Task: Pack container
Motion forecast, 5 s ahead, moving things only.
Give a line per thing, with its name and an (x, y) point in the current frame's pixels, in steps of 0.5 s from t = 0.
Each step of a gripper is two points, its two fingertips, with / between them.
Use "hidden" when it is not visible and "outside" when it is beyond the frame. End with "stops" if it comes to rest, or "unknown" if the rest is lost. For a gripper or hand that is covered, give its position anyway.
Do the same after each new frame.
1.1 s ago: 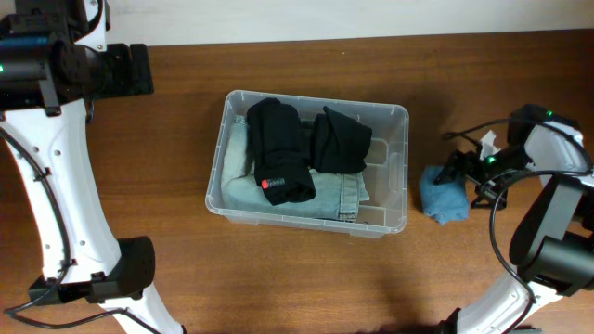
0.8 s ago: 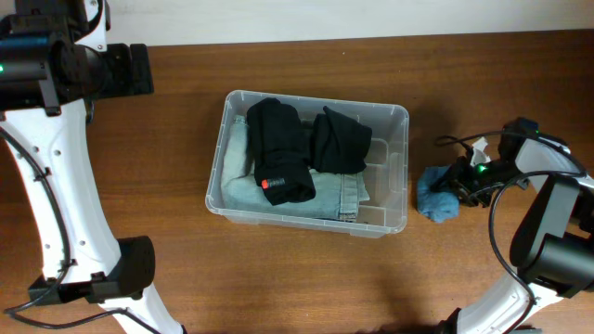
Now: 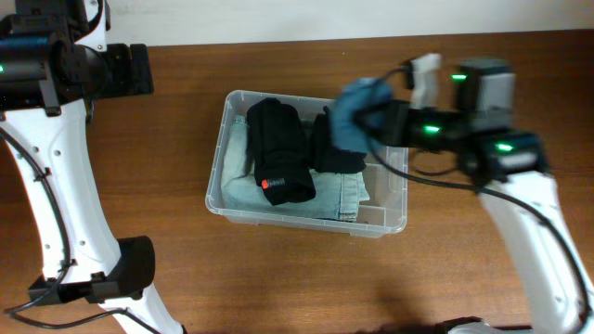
blue rolled cloth: (360, 115) (300, 131) (296, 130) (301, 126) stops
robot's right gripper: (343, 125)/(349, 126) (296, 138)/(300, 140) (282, 131)/(316, 141) (310, 129)/(350, 121) (370, 124)/(418, 112) (456, 183)/(520, 180) (440, 213)/(494, 216) (425, 222)/(472, 225) stops

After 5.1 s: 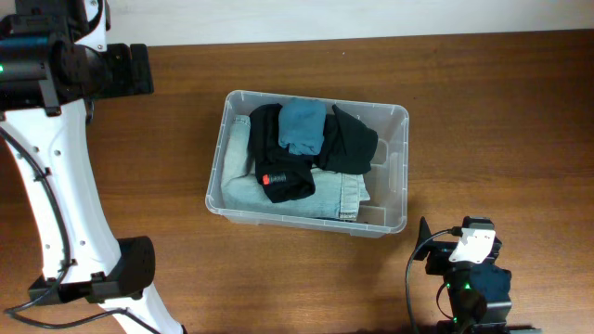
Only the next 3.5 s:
robot's left gripper: (80, 80)/(144, 74) (80, 80)/(144, 74) (82, 113)/(150, 113) (123, 210)/(181, 210) (141, 230)/(193, 230) stops

